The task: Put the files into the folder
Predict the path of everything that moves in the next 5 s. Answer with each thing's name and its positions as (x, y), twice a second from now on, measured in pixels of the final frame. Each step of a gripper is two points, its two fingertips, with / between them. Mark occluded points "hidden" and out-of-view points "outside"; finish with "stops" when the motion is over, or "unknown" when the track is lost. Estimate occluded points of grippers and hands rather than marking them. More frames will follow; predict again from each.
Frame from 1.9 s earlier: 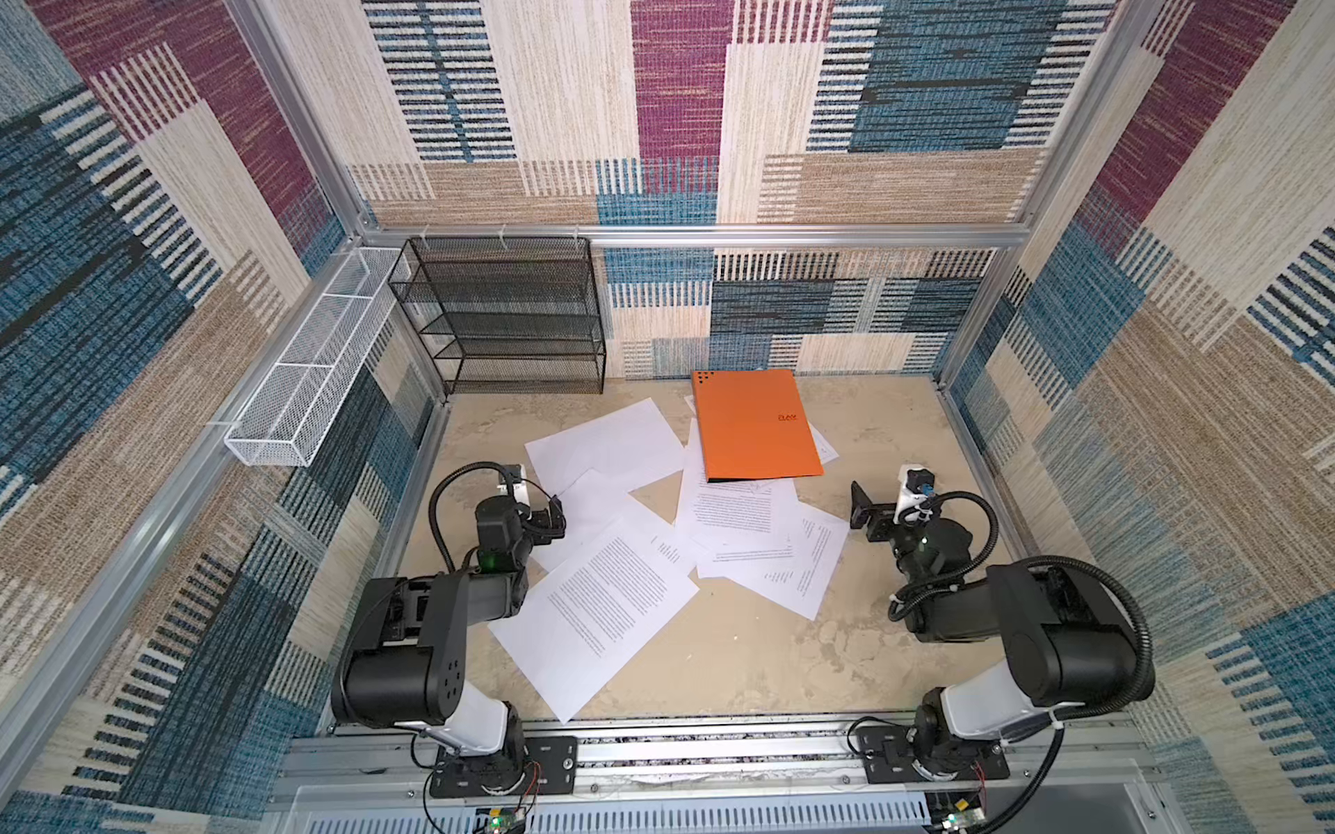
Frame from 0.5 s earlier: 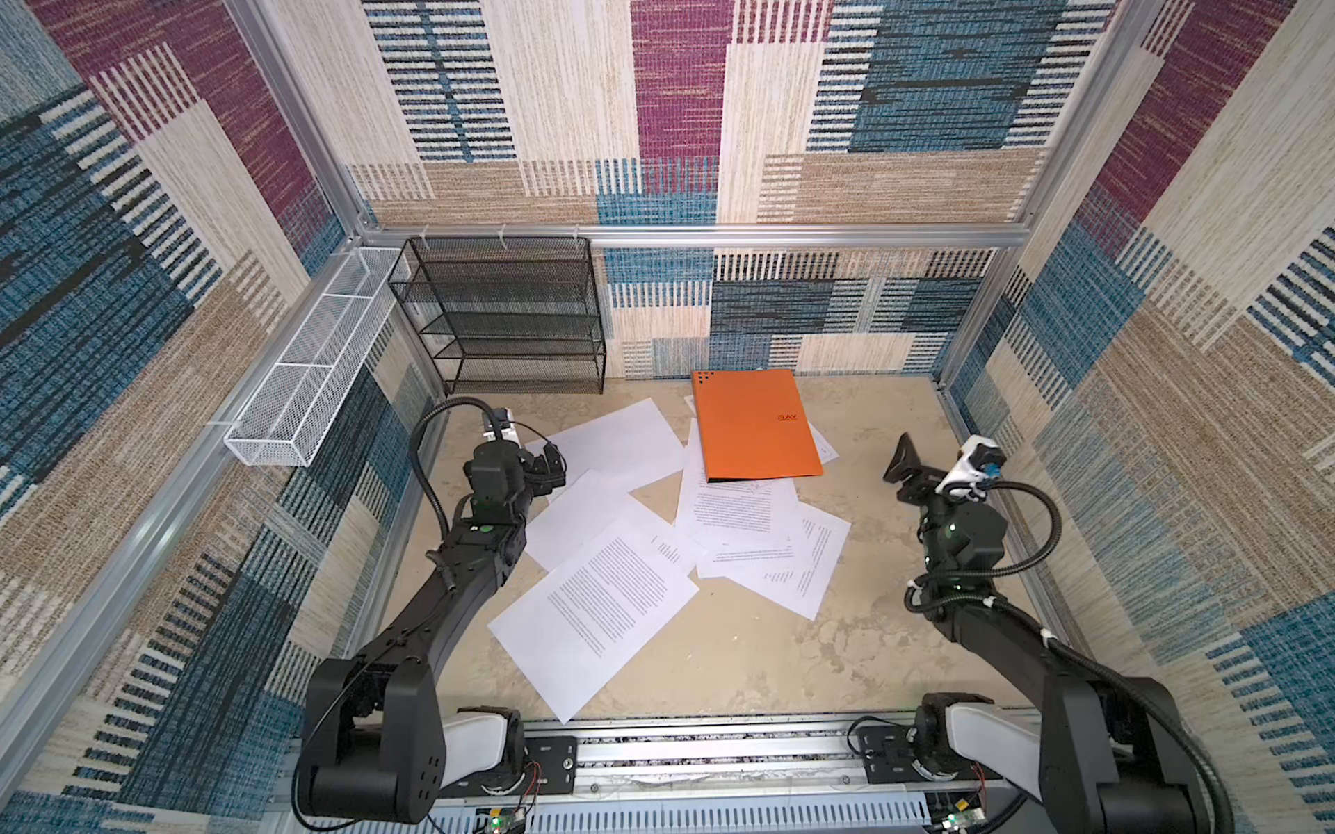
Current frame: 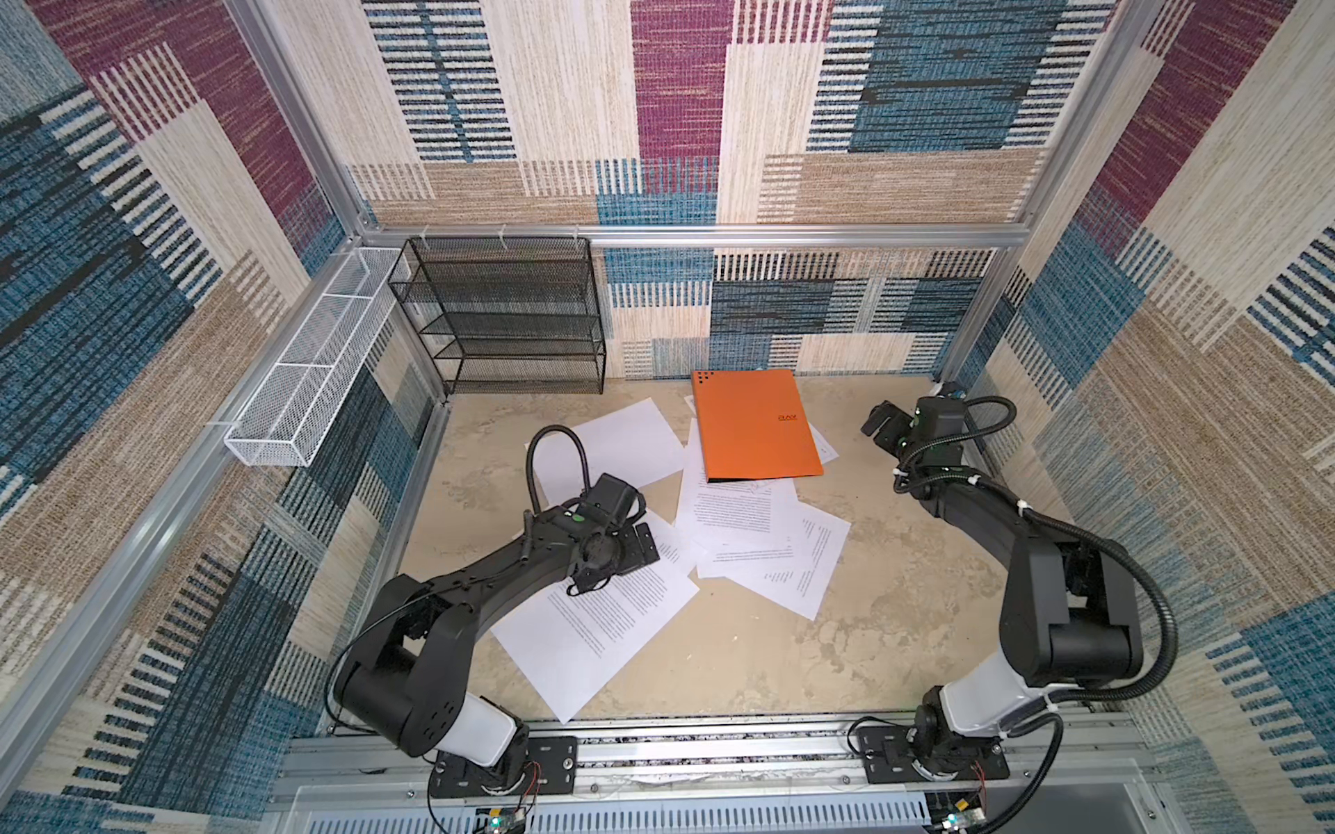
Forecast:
white printed sheet: (592, 617) (597, 559) (584, 528) stops
white printed sheet: (611, 538) (588, 505) (559, 480) stops
left gripper: (645, 525)/(655, 557) (638, 496)/(649, 517) (632, 463)/(643, 484) (720, 407)/(728, 434) (732, 411)/(743, 434) (722, 405)/(734, 428) (711, 399)/(725, 422) (707, 400)/(721, 423) (707, 406)/(720, 430) (707, 409)/(721, 434) (707, 400)/(727, 425)
right gripper: (884, 402)/(864, 430) (845, 400)/(828, 425) (826, 396)/(811, 419) (807, 402)/(793, 421) (801, 400)/(780, 419) (802, 404)/(779, 420) (803, 407)/(778, 421) (800, 405)/(775, 419) stops

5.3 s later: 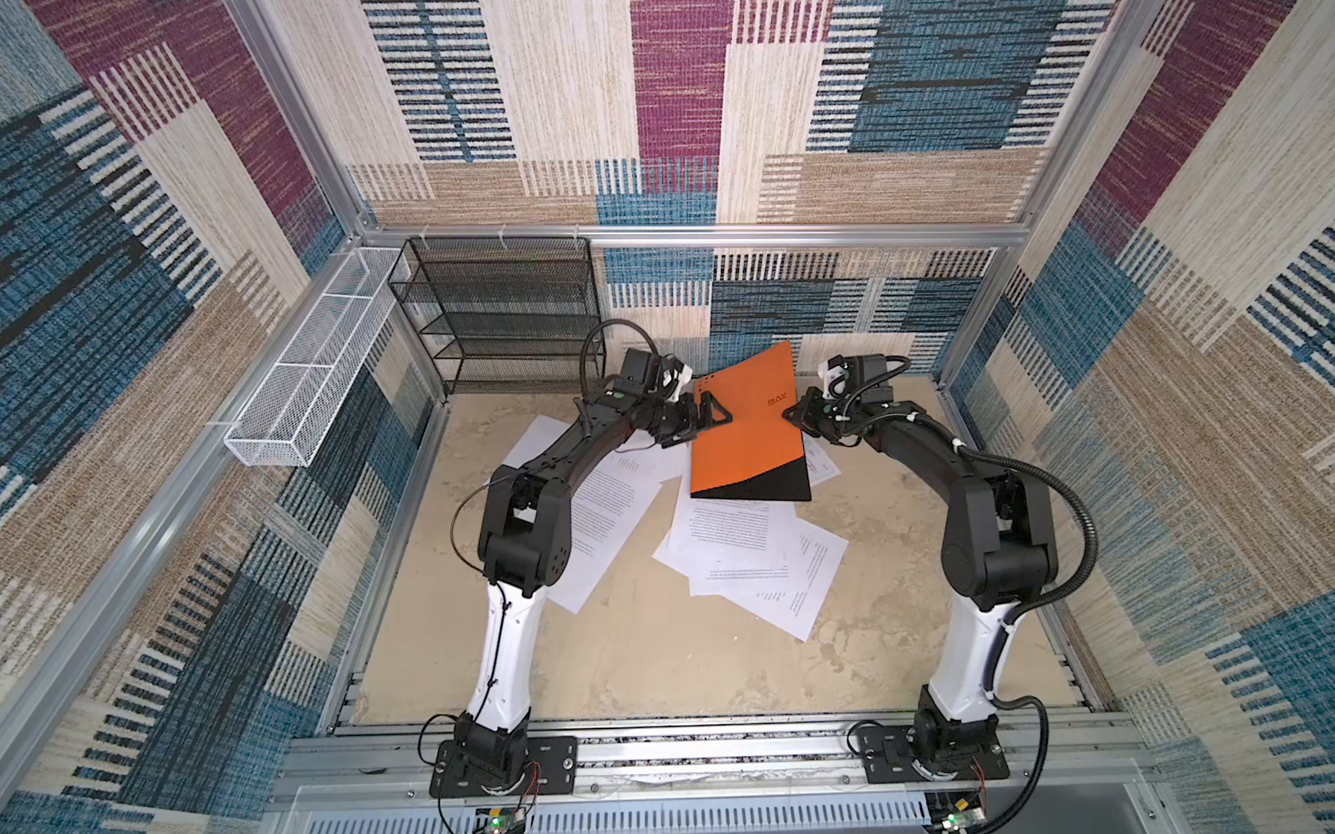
orange folder with black interior: (747, 430) (814, 409) (856, 416) (880, 427) (863, 441) (841, 467) (844, 484) (824, 489) (804, 494) stops
sheet with technical drawings: (765, 444) (787, 448) (784, 447) (768, 444) (724, 440) (686, 445) stops
white printed sheet: (588, 528) (588, 528) (575, 529) (562, 529) (532, 523) (496, 514) (498, 511) (492, 516) stops
mostly blank white sheet: (613, 448) (613, 448) (611, 448) (606, 447) (574, 445) (535, 442) stops
white printed sheet: (565, 477) (565, 477) (565, 477) (563, 477) (532, 472) (490, 467) stops
white printed sheet: (732, 515) (744, 521) (745, 521) (725, 517) (661, 509) (608, 509) stops
white printed sheet: (765, 565) (776, 571) (776, 571) (754, 566) (680, 556) (618, 556) stops
left gripper: (707, 394)/(730, 419) (728, 432)/(749, 460) (769, 453)/(788, 478) (773, 462)/(791, 487) (708, 453)/(727, 478) (658, 445)/(679, 471) (668, 435)/(689, 466) (716, 441)/(725, 470) (764, 448)/(761, 475) (762, 481)/(756, 506) (763, 501)/(757, 526)
right gripper: (791, 409)/(782, 415) (864, 376)/(858, 382) (901, 379)/(895, 386) (918, 387)/(912, 396) (894, 402)/(888, 410) (842, 423)/(836, 432) (805, 434)/(799, 441) (839, 450)/(829, 464) (872, 466)/(859, 486) stops

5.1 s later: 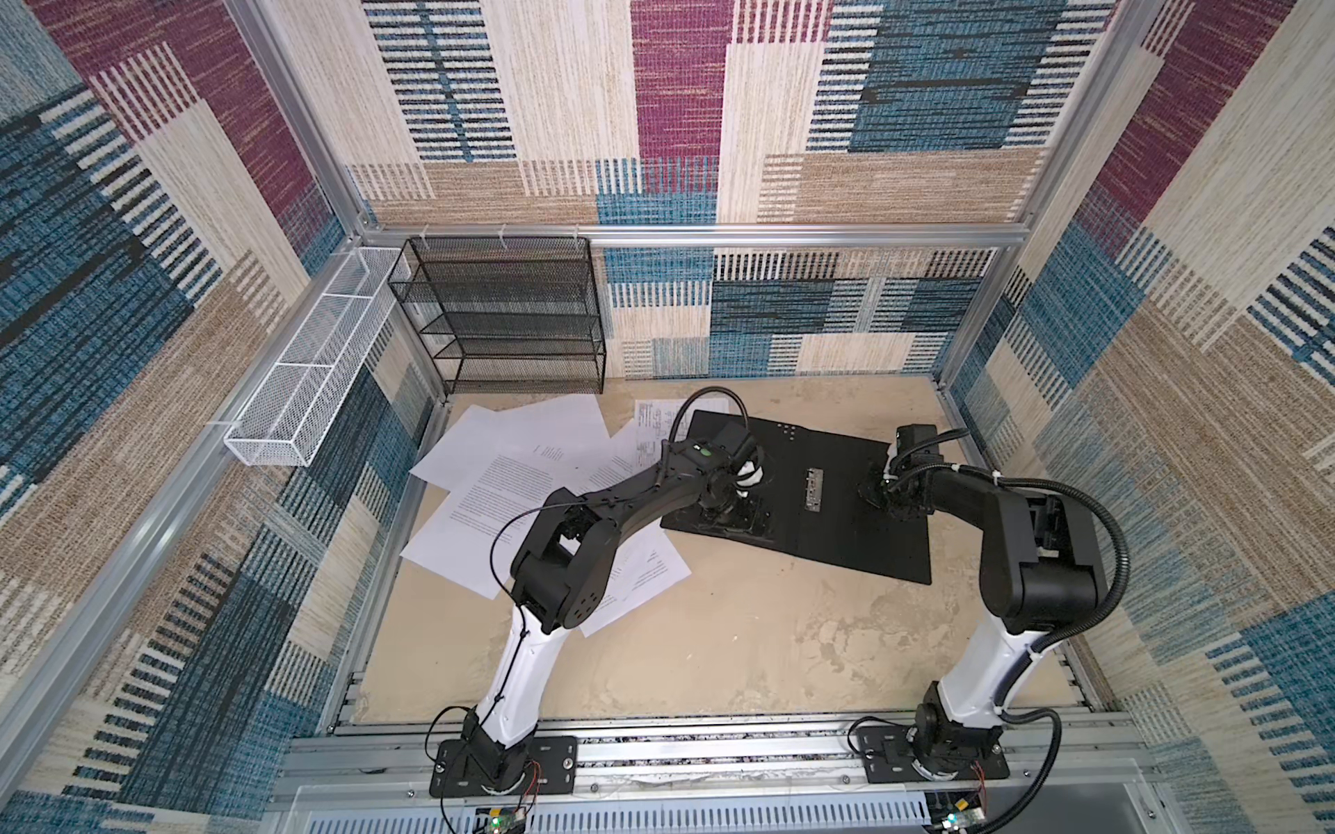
orange folder with black interior: (803, 494) (803, 494) (803, 494) (804, 494) (805, 494) (812, 502) (808, 521) (793, 540) stops
left gripper: (763, 505)/(757, 530) (760, 472)/(754, 500) (770, 496)/(759, 525) (743, 470)/(740, 496) (716, 444)/(720, 466) (704, 449)/(707, 472) (711, 477)/(713, 502) (730, 493)/(733, 519) (753, 498)/(745, 523) (740, 515)/(738, 536) (738, 516)/(737, 537)
right gripper: (874, 471)/(861, 492) (877, 471)/(866, 492) (878, 461)/(868, 486) (882, 457)/(871, 479) (887, 452)/(874, 472) (888, 451)/(874, 471) (881, 466)/(865, 487) (859, 495)/(843, 514) (818, 528)/(806, 543) (813, 540)/(803, 556) (813, 537)/(801, 554)

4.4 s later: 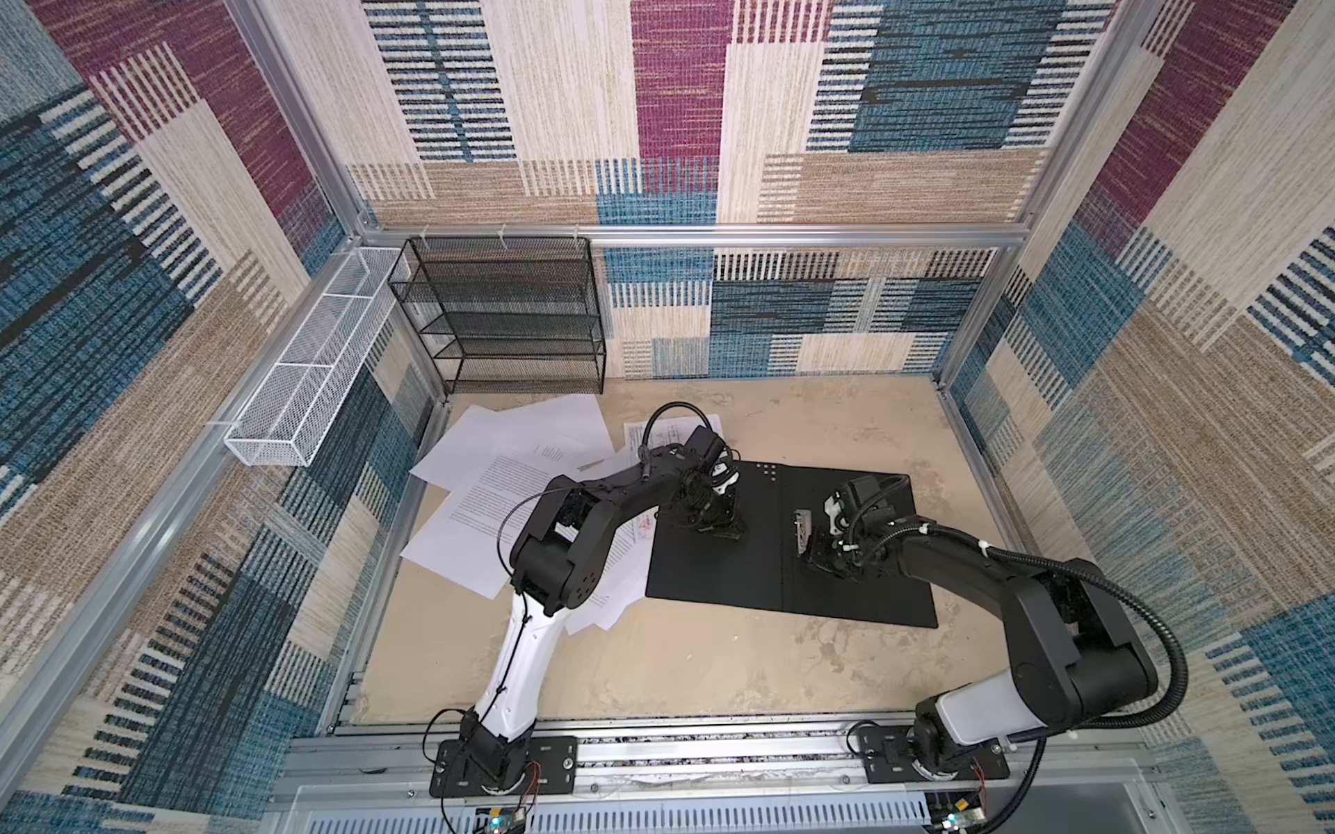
left gripper: (741, 515)/(738, 536) (738, 516)/(737, 537) (736, 516)/(735, 537) (735, 517)/(735, 538) (738, 517)/(739, 540) (741, 516)/(739, 541) (735, 514)/(729, 544) (728, 511)/(720, 548) (726, 507)/(715, 548) (700, 492)/(692, 531) (645, 477)/(648, 509)
right gripper: (814, 540)/(803, 557) (813, 538)/(802, 554) (812, 536)/(800, 552) (813, 534)/(801, 550) (819, 527)/(806, 543) (817, 491)/(799, 515) (815, 496)/(798, 517) (813, 501)/(797, 518) (814, 477)/(797, 490) (835, 457)/(815, 472) (878, 495)/(861, 516)

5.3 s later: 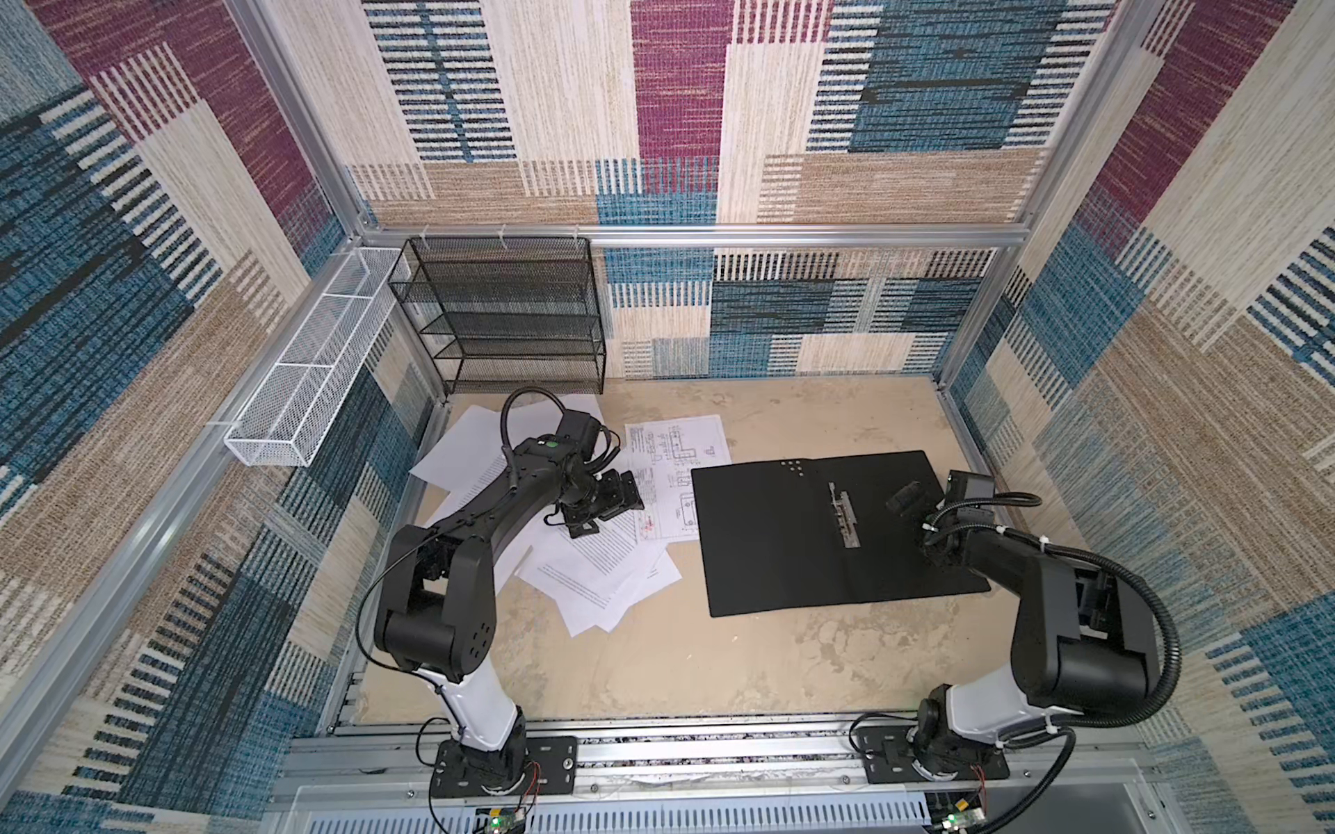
sheet with technical drawings: (680, 475) (680, 475) (680, 475) (669, 475) (657, 475) (650, 478) (644, 483) (638, 488) (638, 487) (639, 480) (683, 452)
white printed sheet: (486, 521) (486, 521) (486, 521) (483, 521) (481, 521) (474, 521) (466, 521) stops
white printed sheet: (594, 536) (594, 536) (594, 536) (588, 537) (581, 538) (571, 538) (559, 538) (547, 538) (547, 538) (549, 538) (559, 537)
white printed sheet: (599, 565) (599, 565) (599, 565) (595, 566) (592, 567) (584, 568) (574, 570) (563, 571) stops
left gripper: (630, 475)/(640, 507) (653, 434)/(667, 463) (663, 438)/(680, 467) (650, 438)/(669, 466) (637, 438)/(657, 465) (630, 443)/(640, 472) (626, 452)/(620, 483) (622, 461)/(599, 494) (622, 461)/(599, 494) (629, 461)/(603, 494) (680, 468)/(643, 498)
right gripper: (910, 484)/(889, 505) (857, 434)/(839, 452) (741, 398)/(720, 419) (714, 408)/(692, 430) (687, 417)/(664, 442) (675, 434)/(651, 459) (673, 455)/(647, 481) (672, 475)/(643, 502) (675, 460)/(650, 480) (674, 462)/(664, 470) (716, 437)/(708, 445)

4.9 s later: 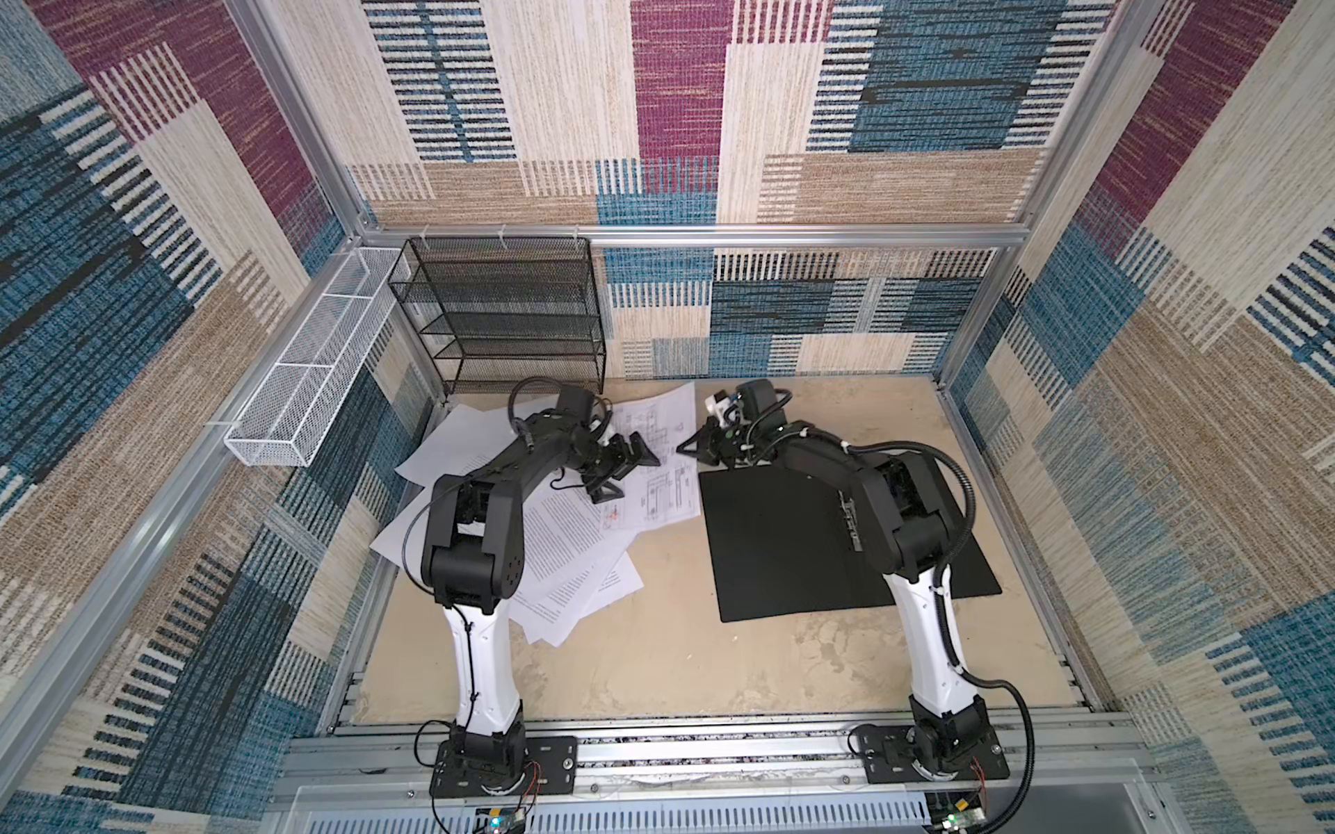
orange folder with black interior: (843, 534) (843, 534) (843, 534) (822, 528) (803, 526) stops
sheet with technical drawings: (651, 459) (809, 425) (903, 423) (866, 407) (862, 479) (859, 518) (860, 521) stops
left gripper: (657, 461)/(622, 494) (772, 498)/(730, 515) (803, 534)/(763, 559) (759, 500)/(732, 530) (737, 495)/(712, 524) (726, 492)/(701, 521) stops
right gripper: (684, 442)/(676, 450) (845, 419)/(837, 425) (905, 407)/(899, 413) (868, 390)/(861, 396) (892, 462)/(886, 472) (899, 500)/(895, 515) (890, 501)/(889, 518) (891, 505)/(893, 521) (883, 509)/(887, 527) (878, 511)/(883, 531) (872, 503)/(880, 533)

